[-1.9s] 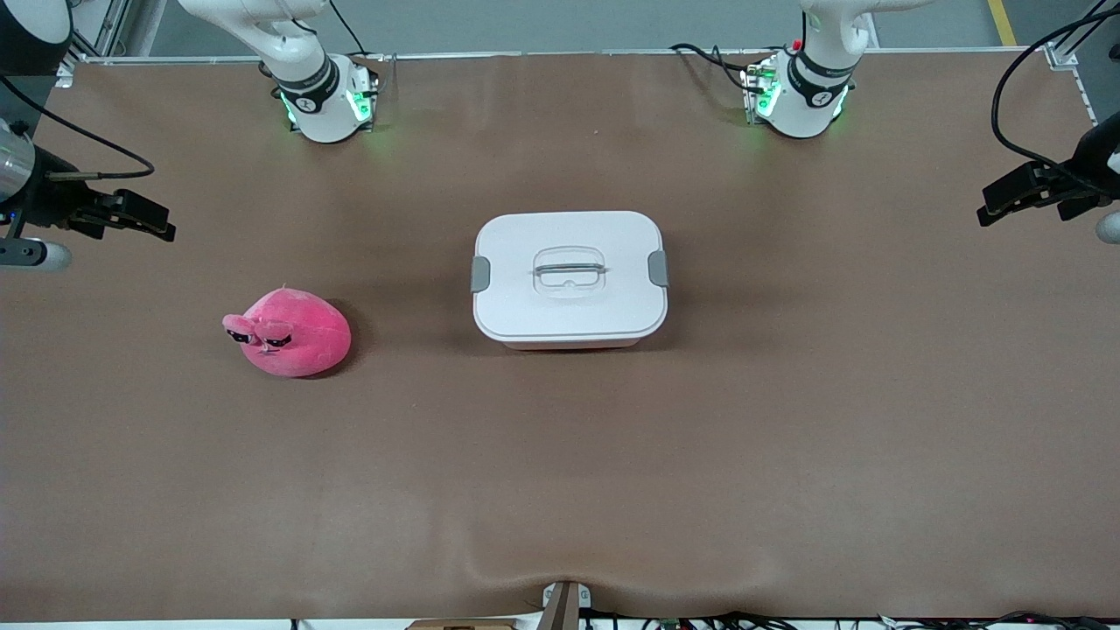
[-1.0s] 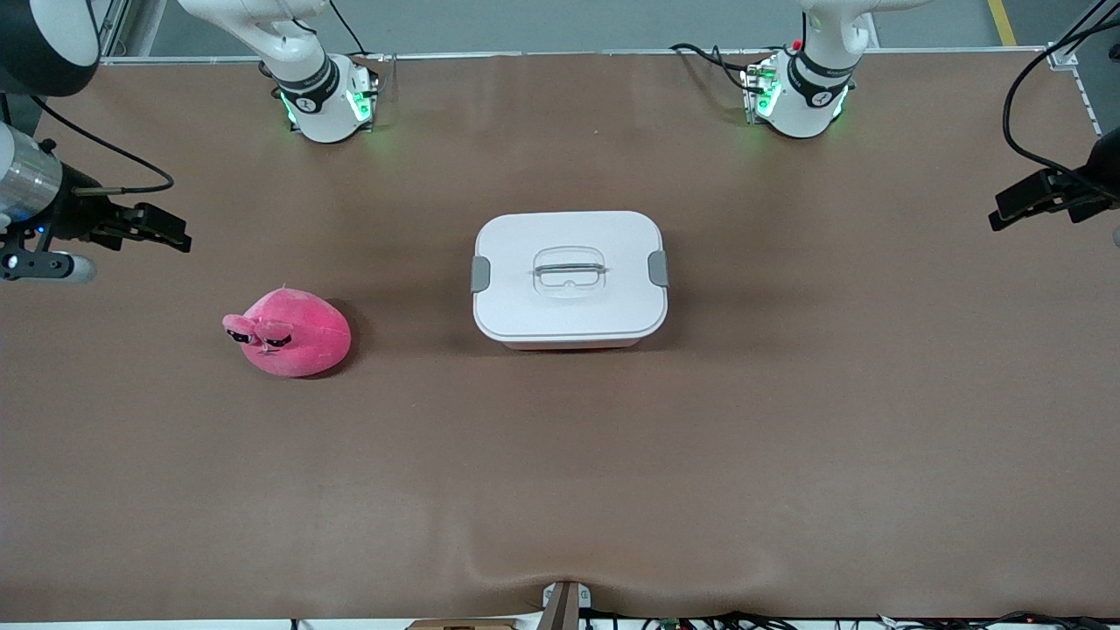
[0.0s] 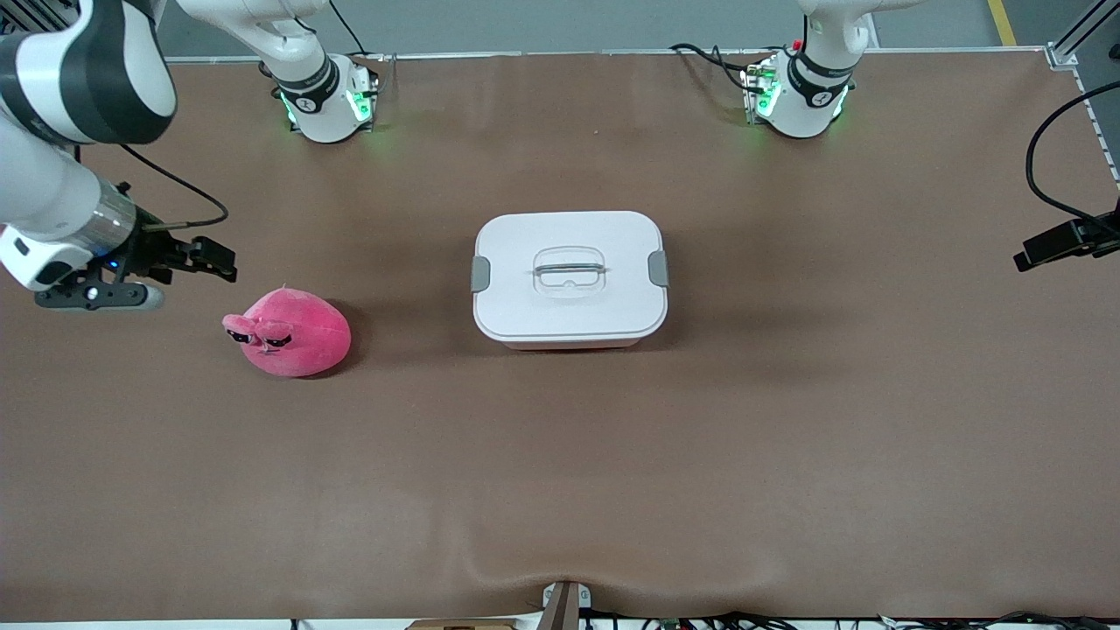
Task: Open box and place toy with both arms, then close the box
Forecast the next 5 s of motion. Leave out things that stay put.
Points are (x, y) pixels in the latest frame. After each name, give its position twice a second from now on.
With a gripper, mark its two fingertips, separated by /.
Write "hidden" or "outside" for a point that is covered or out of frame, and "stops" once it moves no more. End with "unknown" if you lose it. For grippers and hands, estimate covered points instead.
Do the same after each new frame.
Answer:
robot's left gripper: (1021, 265)/(1090, 251) (990, 276)/(1049, 250) (936, 295)/(985, 262) (873, 295)/(915, 252) (804, 299)/(834, 247) (736, 303)/(755, 246) (692, 304)/(699, 246) (654, 310)/(653, 252) (614, 306)/(610, 252) (587, 295)/(583, 244) (570, 284)/(568, 236)
robot's right gripper: (172, 278)/(232, 277) (221, 307)/(278, 298) (232, 330)/(285, 311) (242, 336)/(291, 313) (248, 337)/(296, 314) (255, 340)/(301, 316) (258, 336)/(303, 311) (254, 334)/(298, 306) (269, 326)/(290, 311) (276, 322)/(283, 318) (263, 337)/(268, 331)

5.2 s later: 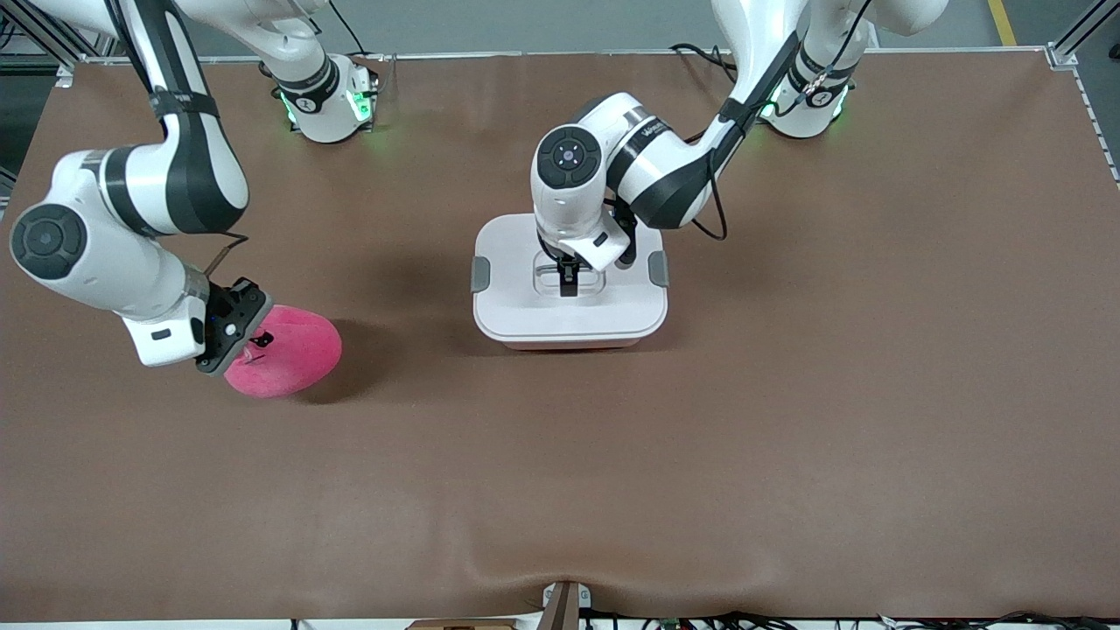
pink plush toy: (283, 350) (280, 356) (289, 348) (291, 336) (305, 321) (341, 305) (369, 286) (421, 276) (461, 272) (489, 269) (523, 271)
white box lid with grey clips: (569, 277) (569, 277) (569, 277) (568, 276) (570, 277) (602, 288) (654, 306) (705, 316) (765, 320) (807, 324) (825, 324)
robot's left gripper: (569, 285)/(567, 237) (569, 275)/(568, 254) (569, 268)/(569, 264) (567, 267)/(567, 263) (566, 265)/(566, 262) (599, 270)/(599, 266) (657, 298)/(657, 294) (708, 308)/(708, 304) (766, 314)/(766, 310) (824, 317)/(824, 313) (838, 318)/(838, 314)
robot's right gripper: (251, 338)/(256, 331) (258, 337)/(260, 329) (275, 320)/(274, 312) (277, 306)/(275, 298) (303, 287)/(300, 280) (325, 276)/(322, 269) (365, 254)/(362, 248) (444, 233)/(439, 227) (471, 240)/(466, 235) (494, 228)/(490, 222) (529, 230)/(505, 200)

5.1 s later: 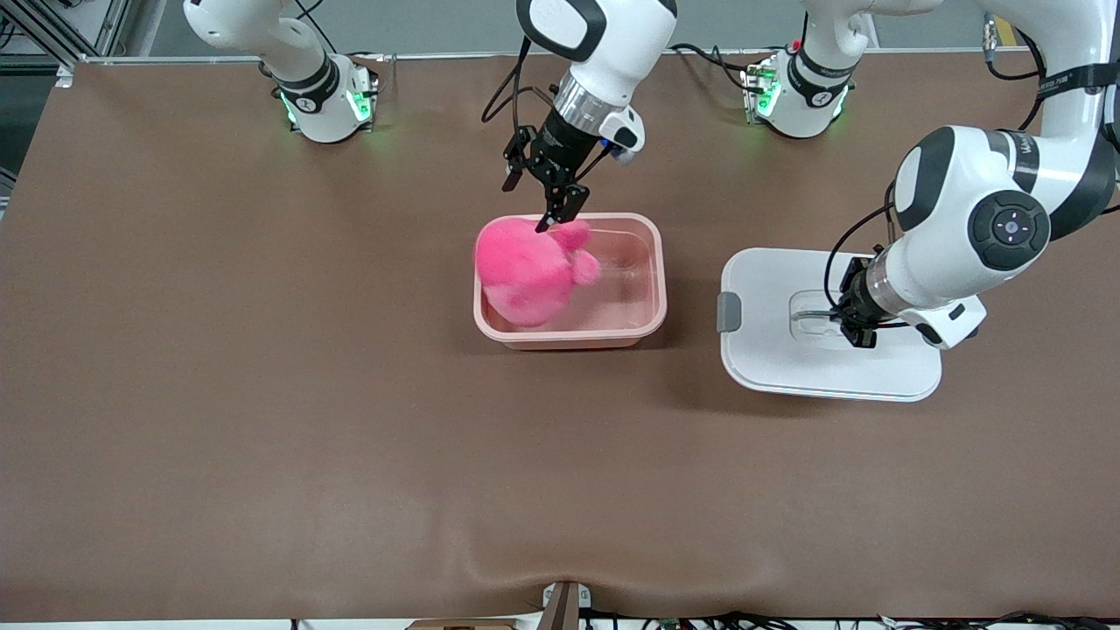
pink plush toy: (532, 271) (586, 286) (585, 289) (585, 289) (585, 289) (585, 289) (585, 289) hidden hidden hidden hidden
white box lid with grey clips: (829, 324) (829, 324) (826, 323) (790, 318) (749, 310) (694, 303) (640, 300) (598, 292) (582, 285) (569, 280) (566, 278)
robot's left gripper: (837, 318)/(837, 314) (835, 317)/(835, 314) (834, 318)/(834, 314) (806, 313)/(806, 309) (756, 303)/(756, 299) (700, 292)/(700, 288) (642, 293)/(642, 290) (602, 284)/(602, 281) (584, 276)/(584, 272) (571, 272)/(571, 268) (568, 268)/(567, 265)
robot's right gripper: (538, 229)/(508, 192) (521, 236)/(502, 191) (427, 283)/(437, 232) (247, 324)/(293, 273) (137, 302)/(198, 260) (102, 241)/(177, 220) (57, 221)/(135, 214) stops

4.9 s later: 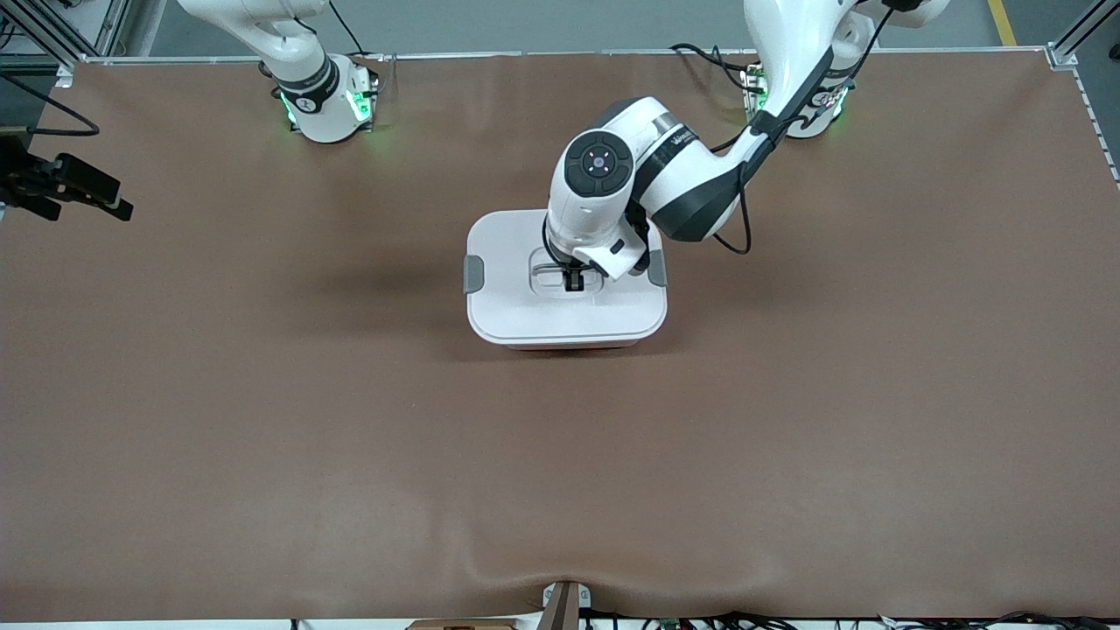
robot's left gripper: (568, 268)/(567, 265) (570, 272)/(570, 268) (570, 271)/(570, 268) (569, 270)/(569, 267) (569, 270)/(569, 267) (570, 268)/(569, 264) (573, 282)/(571, 247) (592, 293)/(589, 241) (662, 304)/(665, 247) (740, 311)/(752, 252) (865, 317)/(888, 259)
robot's right gripper: (62, 214)/(128, 214) (60, 214)/(127, 214) (58, 214)/(124, 215) (56, 214)/(122, 215) (53, 214)/(120, 215) (53, 214)/(120, 215) (53, 214)/(119, 215) (52, 214)/(119, 215) (38, 212)/(105, 214) stops

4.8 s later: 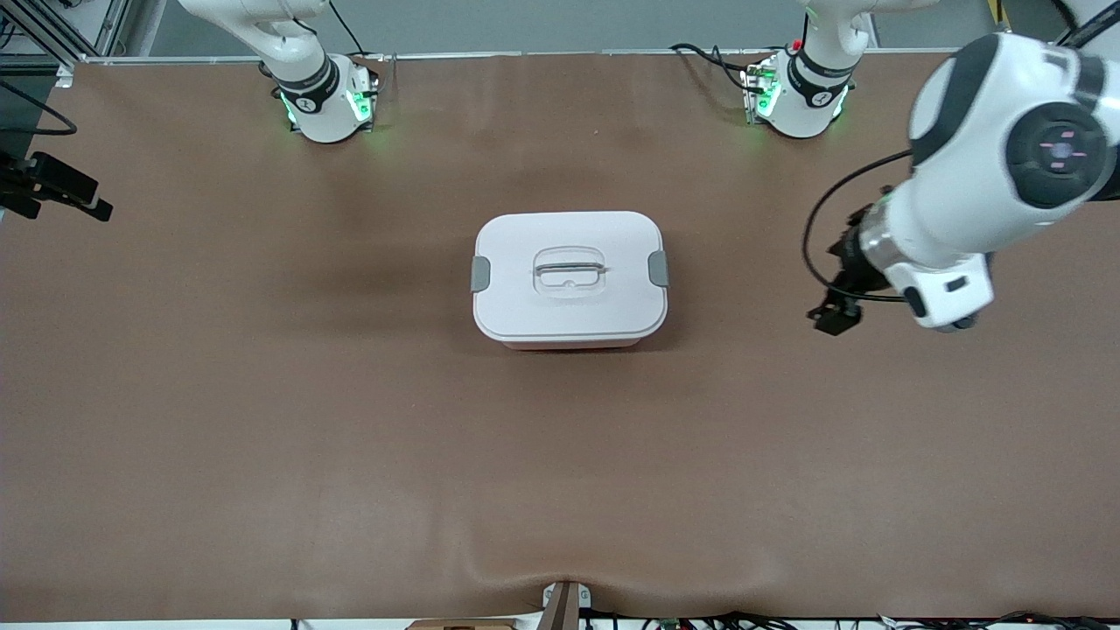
robot's left gripper: (816, 316)/(834, 256) (923, 318)/(956, 265) (981, 313)/(1029, 274) (1000, 294)/(1054, 262) (995, 272)/(1057, 242) (1007, 241)/(1080, 223) (1003, 227)/(1076, 207) (1003, 215)/(1075, 196) (1000, 205)/(1070, 187) (997, 194)/(1068, 177) (993, 195)/(1064, 178)

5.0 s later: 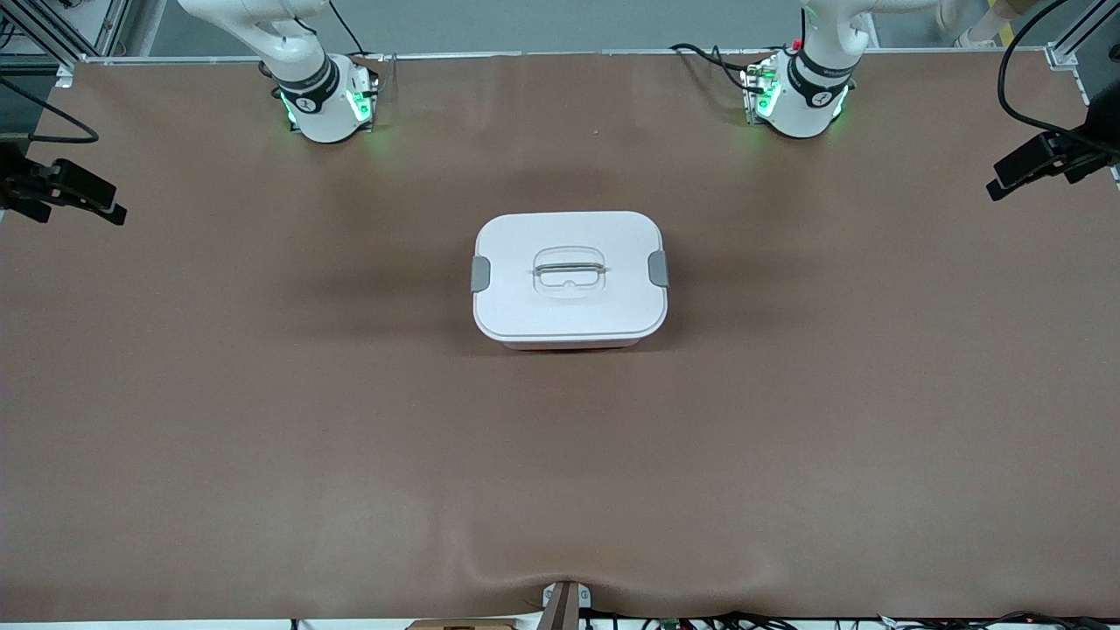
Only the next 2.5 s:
robot's left gripper: (993, 195)/(1064, 178) (977, 195)/(1049, 181) (970, 193)/(1044, 183) (967, 199)/(1041, 190) (960, 205)/(1033, 197) (960, 206)/(1033, 198)
robot's right gripper: (52, 216)/(121, 218) (52, 217)/(122, 219) (53, 218)/(124, 220) (27, 211)/(97, 216) (26, 209)/(97, 213) (39, 211)/(110, 214)

